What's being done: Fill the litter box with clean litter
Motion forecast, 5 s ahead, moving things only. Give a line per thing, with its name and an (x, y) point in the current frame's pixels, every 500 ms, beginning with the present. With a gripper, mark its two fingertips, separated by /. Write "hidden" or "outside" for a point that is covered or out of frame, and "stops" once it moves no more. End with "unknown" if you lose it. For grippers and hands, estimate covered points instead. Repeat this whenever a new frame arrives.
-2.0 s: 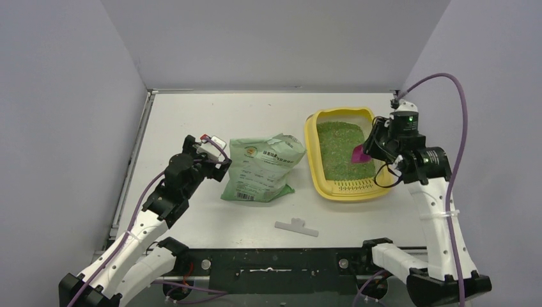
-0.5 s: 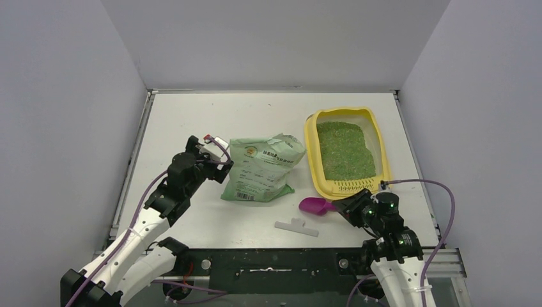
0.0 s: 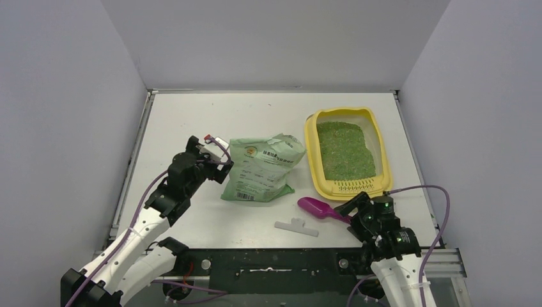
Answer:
magenta plastic scoop: (326, 210) (333, 207) stops
robot's left gripper: (204, 146)/(227, 161) (204, 146)/(227, 161) (205, 148)/(228, 163) (201, 145)/(225, 160) (198, 143)/(223, 159) (189, 139)/(216, 147) (203, 136)/(226, 147) (215, 132)/(233, 147) (219, 134)/(235, 149) (227, 138)/(236, 145) (233, 145)/(234, 146)
robot's right gripper: (335, 210)/(348, 228) (350, 198)/(369, 219) (333, 173)/(350, 191) (329, 146)/(345, 164) (315, 134)/(336, 144) (308, 143)/(331, 144) (311, 158)/(333, 153) (313, 165)/(335, 159) (325, 175)/(348, 168) (325, 177)/(348, 169) (314, 167)/(335, 160)

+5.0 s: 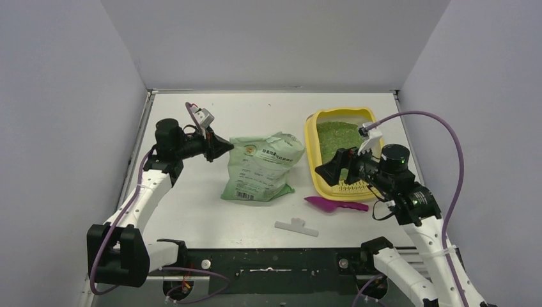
green litter bag: (262, 167) (262, 169) (260, 167) (257, 167) (243, 165) (240, 166) (238, 166) (246, 166) (250, 168) stops
robot's left gripper: (233, 144)/(234, 145) (234, 151)/(235, 152) (234, 140)/(241, 150) (239, 143)/(239, 144) (218, 142)/(219, 143) (218, 147)/(218, 148) (218, 148)/(218, 149) (216, 148)/(217, 149) (211, 150)/(220, 161) (229, 125)/(239, 151) (255, 134)/(257, 158)
robot's right gripper: (316, 168)/(337, 161) (299, 162)/(317, 158) (283, 154)/(296, 146) (283, 157)/(287, 153) (278, 164)/(283, 158) (275, 170)/(288, 152) (262, 157)/(269, 141) (276, 145)/(276, 144) (285, 156)/(287, 155) stops

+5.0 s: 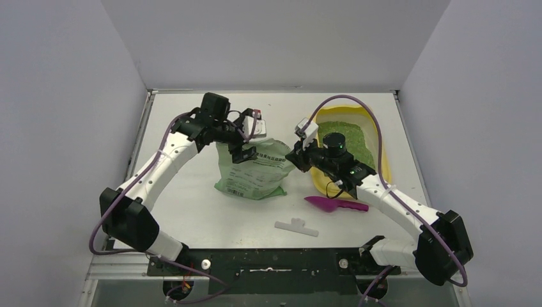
green litter bag: (253, 170) (255, 174) (255, 176) stops
robot's left gripper: (255, 133)/(257, 157) (253, 156)/(253, 158) (252, 156)/(252, 158) (249, 161)/(249, 163) (245, 161)/(245, 163) (244, 169)/(244, 170) (242, 168)/(242, 172) (226, 162)/(238, 186) (198, 160)/(220, 159) (214, 173)/(218, 157) (222, 170)/(225, 152)
robot's right gripper: (286, 156)/(288, 154) (286, 160)/(289, 158) (281, 173)/(289, 158) (286, 166)/(287, 164) (280, 172)/(294, 159) (274, 163)/(286, 153) (275, 175)/(280, 171) (278, 173)/(280, 172) stops

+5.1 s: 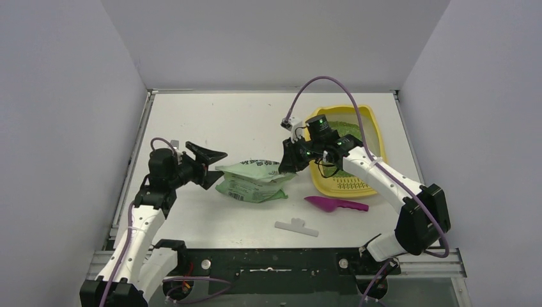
green litter bag: (254, 180) (252, 179) (250, 178) (247, 178) (241, 178) (240, 176) (238, 174) (239, 174) (239, 174) (238, 176) (234, 177)
robot's left gripper: (223, 171)/(226, 154) (227, 160)/(227, 158) (228, 153)/(228, 152) (225, 152)/(225, 152) (216, 147)/(217, 147) (215, 149)/(215, 148) (215, 148)/(215, 147) (217, 153)/(217, 152) stops
robot's right gripper: (279, 170)/(281, 169) (279, 172)/(281, 170) (273, 181)/(282, 172) (265, 181)/(267, 179) (267, 195)/(275, 183) (275, 193)/(285, 182) (271, 178)/(273, 176) (279, 178)/(280, 177) (289, 176)/(310, 159) (271, 169)/(284, 151) (257, 187)/(268, 168)

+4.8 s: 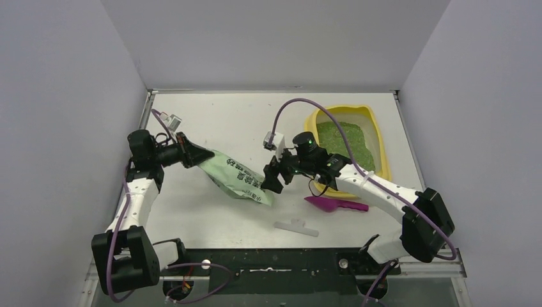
green litter bag: (235, 177) (232, 176) (234, 177) (241, 179) (246, 181) (250, 185) (251, 188) (243, 192) (240, 192) stops
robot's left gripper: (214, 152)/(214, 152) (212, 152)/(212, 153) (211, 153)/(212, 153) (200, 145)/(209, 151) (232, 141)/(240, 165) (248, 153)/(249, 177) (252, 173)/(251, 180) (240, 185)/(240, 186) (239, 181)/(239, 182) (237, 179)/(237, 180) (234, 178)/(234, 179)
robot's right gripper: (261, 186)/(270, 168) (246, 194)/(256, 180) (254, 191)/(260, 184) (261, 184)/(262, 183) (268, 187)/(269, 185) (272, 190)/(273, 188) (274, 190)/(274, 189) (271, 198)/(277, 184) (269, 201)/(274, 192) (276, 192)/(279, 187) (286, 192)/(291, 185)

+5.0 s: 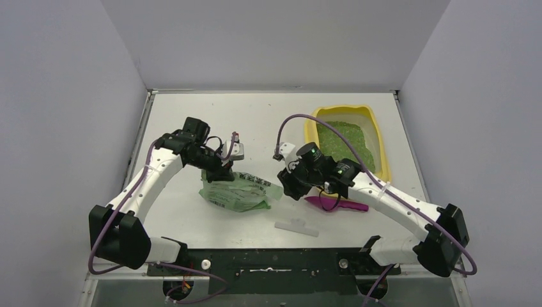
white bag clip: (296, 227) (296, 227) (296, 227) (296, 227) (296, 227) (296, 227) (296, 227) (296, 229) (295, 232) (290, 236) (283, 223)
robot's left gripper: (234, 178)/(234, 179) (234, 178)/(234, 179) (234, 179)/(234, 180) (232, 178)/(232, 179) (231, 178)/(232, 180) (234, 172)/(235, 183) (234, 157)/(238, 173) (234, 156)/(238, 173) (233, 158)/(237, 176) (229, 162)/(236, 181) (226, 155)/(240, 164)
robot's right gripper: (285, 193)/(292, 184) (258, 191)/(269, 174) (271, 186)/(271, 184) (279, 193)/(280, 191) (282, 194)/(294, 179) (290, 209)/(305, 199) (285, 222)/(297, 216) (285, 223)/(294, 217) (289, 228)/(295, 224) (289, 231)/(290, 230) (286, 210)/(287, 208)

